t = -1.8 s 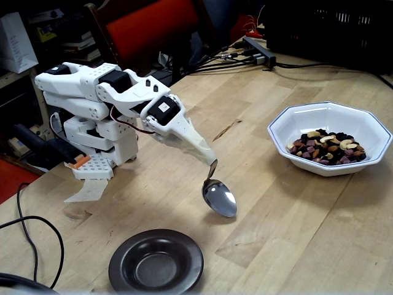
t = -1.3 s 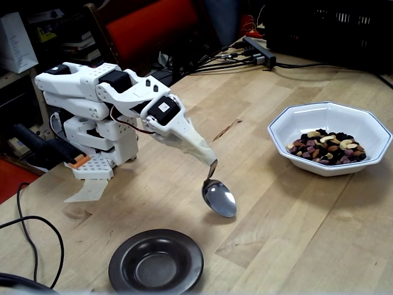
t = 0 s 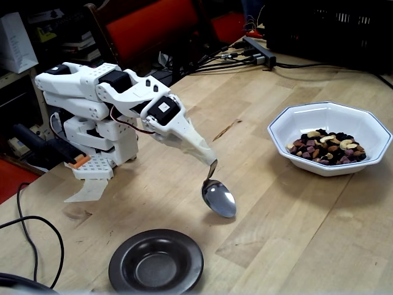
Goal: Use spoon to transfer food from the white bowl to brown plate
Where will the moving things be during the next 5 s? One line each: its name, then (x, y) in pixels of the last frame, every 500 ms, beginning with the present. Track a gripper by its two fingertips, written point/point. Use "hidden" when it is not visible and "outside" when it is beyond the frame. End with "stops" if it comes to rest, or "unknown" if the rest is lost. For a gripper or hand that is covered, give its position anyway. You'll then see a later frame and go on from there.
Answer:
metal spoon: (217, 193) (217, 193) (218, 191) (221, 169) (225, 125) (240, 144) (280, 160) (297, 149) (303, 145) (303, 141) (302, 137)
gripper: (211, 157)/(212, 156) (211, 157)/(212, 156) (211, 157)/(212, 156) (209, 119)/(210, 118) (204, 77)/(205, 76) (230, 88)/(231, 88) (267, 101)/(267, 100) (296, 108)/(296, 107) (301, 86)/(301, 85) (301, 80)/(301, 79) (301, 93)/(301, 93)

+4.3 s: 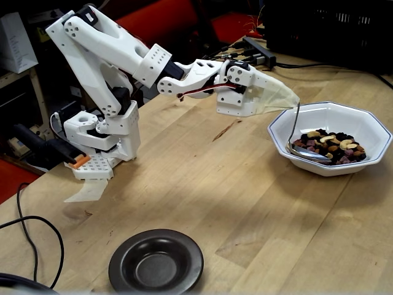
metal spoon: (303, 144) (302, 136) (301, 145) (301, 149) (301, 149) (301, 150) (301, 150) (315, 141) (312, 133) (314, 142) (314, 145)
gripper: (300, 87)/(300, 87) (300, 75)/(300, 75) (301, 110)/(301, 109) (302, 108)/(301, 108) (302, 108)/(301, 108) (302, 108)/(301, 108) (302, 108)/(301, 108) (314, 87)/(314, 87) (310, 87)/(310, 87) (314, 97)/(313, 97) (314, 97)/(313, 97)

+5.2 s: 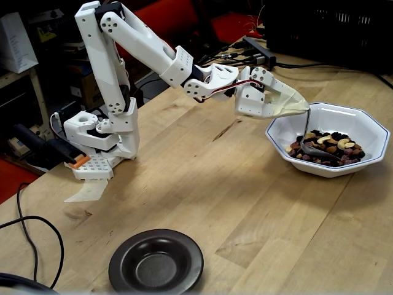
metal spoon: (314, 145) (317, 153) (317, 153) (315, 152) (315, 152) (315, 153) (312, 148) (309, 140) (307, 133) (307, 127) (307, 125)
portion of nuts and dried fruit: (327, 146) (327, 146) (327, 145) (327, 143) (327, 143) (327, 143) (328, 141) (329, 137) (329, 135) stops
gripper: (314, 97)/(313, 97) (309, 127)/(309, 127) (311, 125)/(310, 124) (313, 116)/(313, 116) (316, 106)/(316, 106) (317, 112)/(317, 112) (312, 97)/(312, 97) (309, 94)/(309, 93) (309, 93)/(309, 92) (311, 79)/(311, 79) (310, 84)/(310, 83)

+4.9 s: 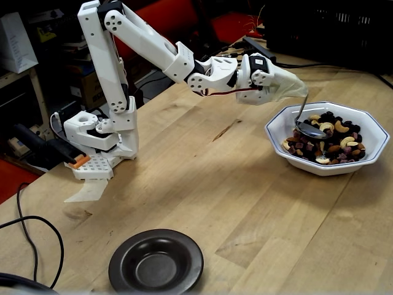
metal spoon: (308, 125) (305, 127) (310, 127) (324, 129) (321, 128) (330, 117) (341, 101) (350, 114) (325, 173) (286, 215) (250, 240)
portion of nuts and dried fruit: (330, 133) (329, 135) (330, 135) (333, 136) (332, 135) (340, 122) (354, 108) (368, 123) (341, 186) (300, 231) (263, 258)
gripper: (311, 80)/(311, 79) (305, 93)/(305, 92) (308, 89)/(308, 88) (330, 87)/(330, 86) (326, 84)/(326, 83) (331, 76)/(331, 75) (335, 58)/(334, 57) (332, 65)/(332, 64) (308, 119)/(308, 118) (268, 155)/(269, 154) (215, 185)/(217, 184)

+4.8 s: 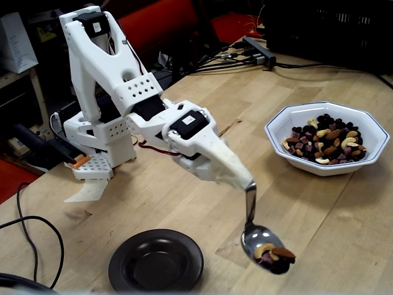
metal spoon: (262, 240) (233, 240) (211, 241) (189, 229) (173, 204) (161, 194) (149, 199) (148, 217) (136, 225) (126, 226) (136, 226)
portion of nuts and dried fruit: (275, 258) (244, 258) (221, 260) (198, 248) (181, 221) (168, 211) (154, 216) (152, 235) (146, 251) (156, 263) (159, 265)
gripper: (234, 176)/(235, 175) (194, 168)/(196, 167) (169, 181)/(170, 180) (154, 173)/(156, 172) (138, 131)/(139, 130) (129, 114)/(130, 113) (128, 129)/(130, 128) (134, 157)/(135, 157) (135, 165)/(137, 165) stops

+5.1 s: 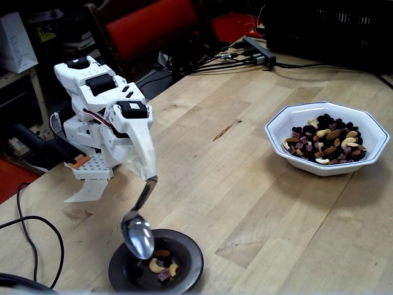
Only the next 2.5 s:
metal spoon: (139, 226) (174, 194) (209, 162) (238, 136) (243, 133) (246, 131)
gripper: (139, 164)/(140, 164) (169, 121)/(171, 121) (214, 82)/(215, 81) (218, 80)/(219, 78) (240, 108)/(241, 107) (218, 83)/(219, 82)

